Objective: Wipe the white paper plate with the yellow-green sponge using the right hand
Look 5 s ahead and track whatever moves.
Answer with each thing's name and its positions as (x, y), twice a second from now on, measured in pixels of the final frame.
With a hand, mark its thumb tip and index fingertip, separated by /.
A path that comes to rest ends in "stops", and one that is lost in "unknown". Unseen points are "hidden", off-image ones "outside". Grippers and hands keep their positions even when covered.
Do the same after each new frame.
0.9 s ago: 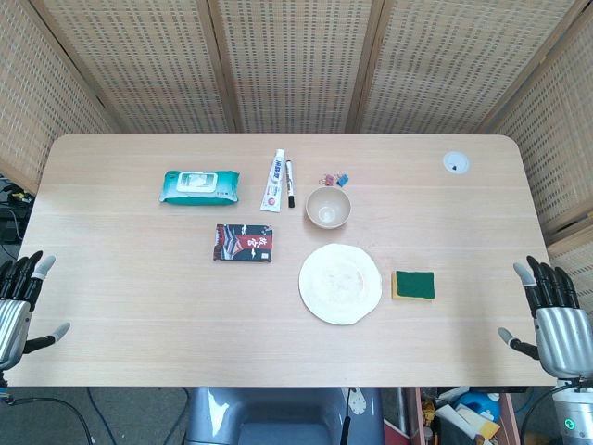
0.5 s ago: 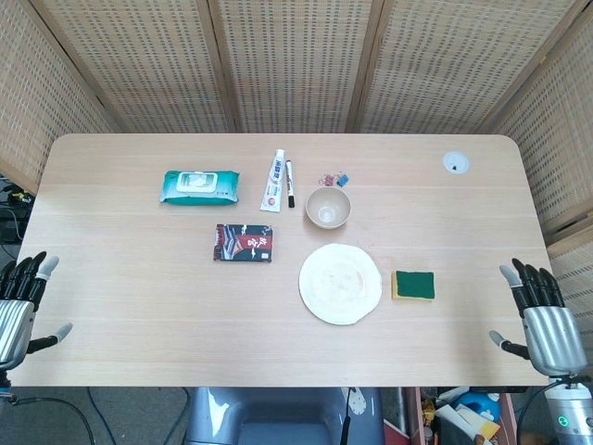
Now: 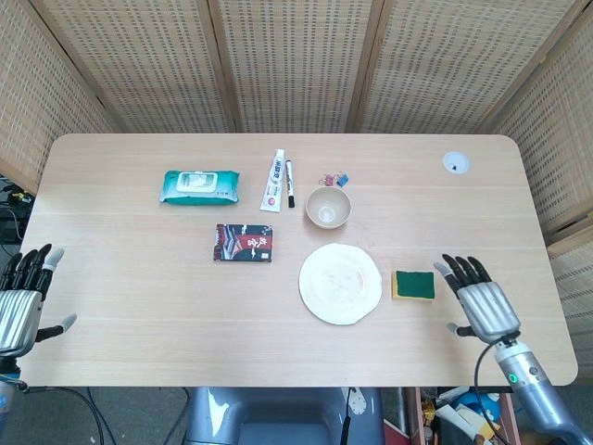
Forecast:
yellow-green sponge: (413, 286) (413, 286) (412, 285) (408, 281) (382, 272) (351, 265) (349, 272) (352, 279) (356, 277) (365, 282) (362, 280)
left robot hand: (75, 316)/(62, 249) (71, 310)/(57, 244) (68, 306)/(50, 240) (66, 304)/(47, 238) (67, 302)/(48, 237) (65, 301)/(47, 235) (66, 300)/(47, 235) (67, 301)/(49, 236) (69, 302)/(52, 237) stops
right robot hand: (448, 325)/(435, 263) (424, 313)/(398, 260) (415, 304)/(393, 262) (406, 297)/(388, 262) (381, 289)/(363, 259) (350, 283)/(331, 253) (347, 288)/(329, 260) (351, 294)/(333, 268) (356, 292)/(336, 265) (364, 297)/(346, 270) (360, 296)/(341, 270)

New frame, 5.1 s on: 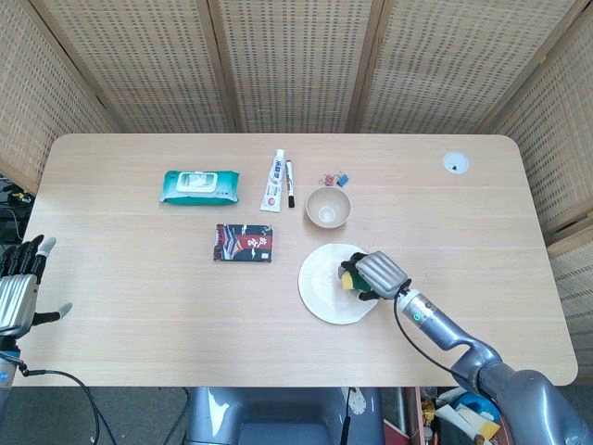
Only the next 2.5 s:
yellow-green sponge: (361, 280) (360, 295) (354, 281) (348, 276) (349, 272) (383, 260)
right robot hand: (359, 296)/(340, 270) (360, 312)/(341, 284) (352, 298)/(332, 272) (345, 293)/(327, 266) (345, 290)/(327, 263) (380, 277)/(362, 249)

